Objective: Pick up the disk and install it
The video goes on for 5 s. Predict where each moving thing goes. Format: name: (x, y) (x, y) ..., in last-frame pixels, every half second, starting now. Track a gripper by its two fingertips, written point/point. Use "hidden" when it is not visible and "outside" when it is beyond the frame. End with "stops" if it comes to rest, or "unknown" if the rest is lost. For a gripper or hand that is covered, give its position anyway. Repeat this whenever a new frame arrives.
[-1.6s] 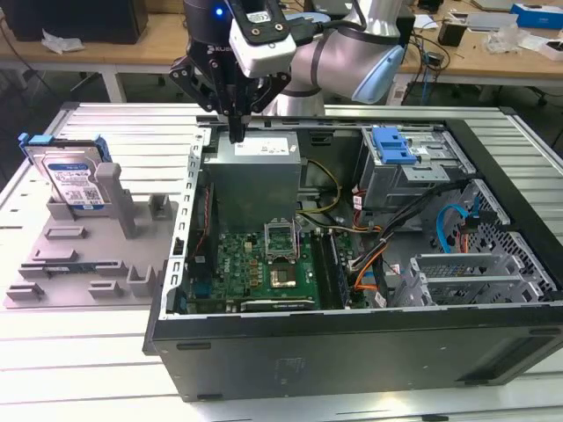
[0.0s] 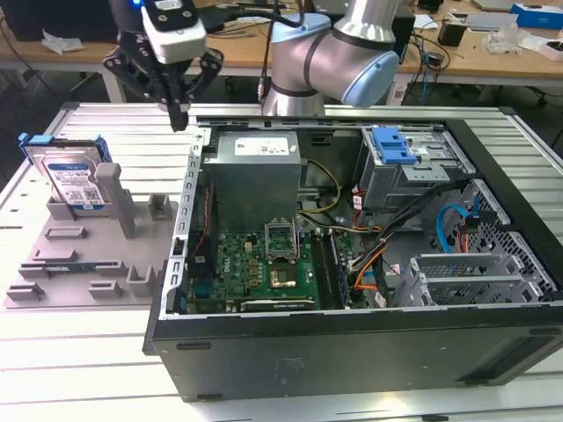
gripper: (191, 128)/(190, 128) (166, 124)/(166, 124) (150, 122)/(150, 122) (130, 118)/(130, 118) (115, 114)/(114, 114) (94, 111)/(94, 111) (82, 110)/(81, 110) stops

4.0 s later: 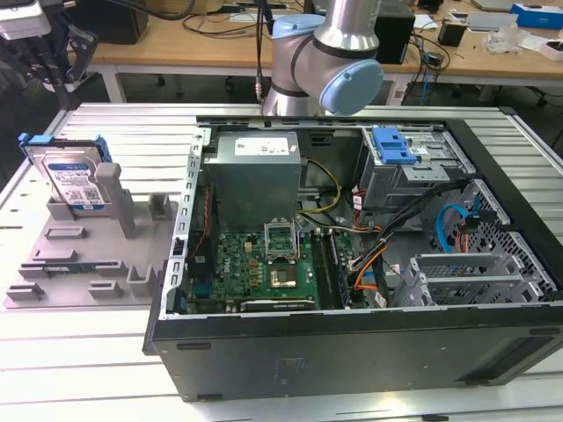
gripper: (82, 110)/(81, 110) (82, 109)/(82, 109) (82, 109)/(82, 109) (81, 109)/(80, 109) (80, 109)/(79, 109) (82, 109)/(75, 110) (91, 106)/(64, 112) (93, 104)/(59, 114) (90, 104)/(59, 116) (88, 104)/(59, 117) (85, 103)/(60, 119)

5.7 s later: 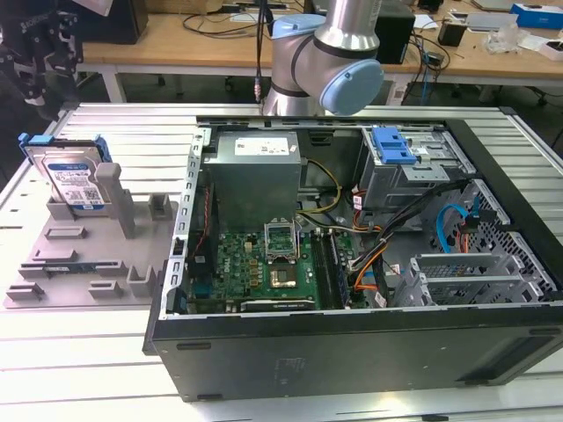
gripper: (81, 104)/(61, 121) (78, 104)/(62, 122) (77, 104)/(63, 122) (77, 104)/(64, 122) (78, 105)/(67, 122) (80, 105)/(68, 123) (79, 105)/(67, 123) (75, 104)/(63, 122) (70, 101)/(58, 119) (58, 102)/(46, 119) (53, 105)/(41, 122)

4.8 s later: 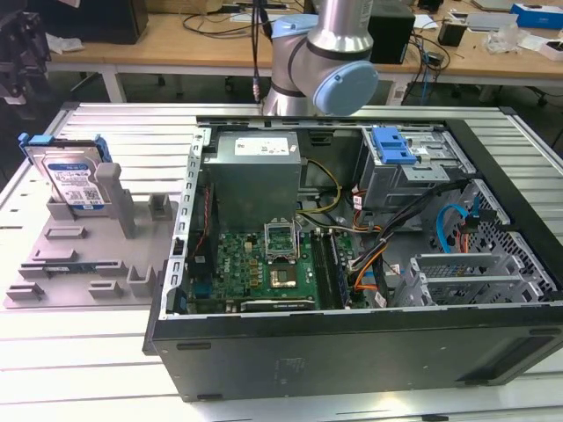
gripper: (54, 103)/(42, 121) (52, 107)/(40, 124) (50, 110)/(39, 128) (50, 114)/(40, 131) (50, 117)/(39, 135) (51, 122)/(41, 140) (53, 126)/(43, 144) (54, 129)/(44, 147) (55, 133)/(45, 151) (56, 137)/(46, 155) (57, 139)/(47, 158)

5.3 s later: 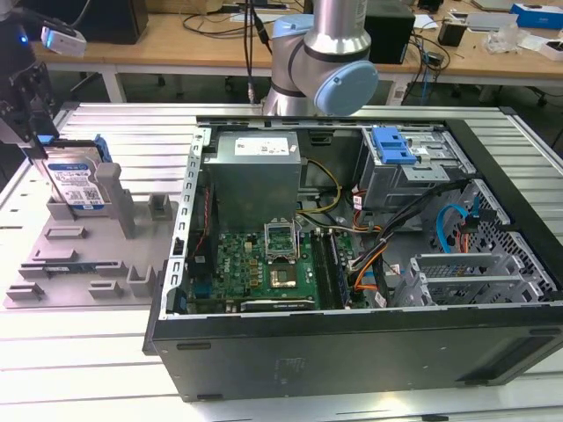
hard disk in blue caddy: (73, 174) (73, 174) (73, 174) (73, 174) (73, 174) (73, 174) (73, 174) (73, 174) (73, 174) (71, 170) (68, 163)
gripper: (58, 141)/(48, 160) (59, 144)/(50, 162) (60, 146)/(51, 164) (60, 150)/(53, 164) (61, 152)/(54, 167) (62, 153)/(55, 168) (62, 154)/(55, 169) (62, 157)/(56, 168) (62, 157)/(56, 168) (61, 155)/(56, 167) (58, 149)/(52, 160)

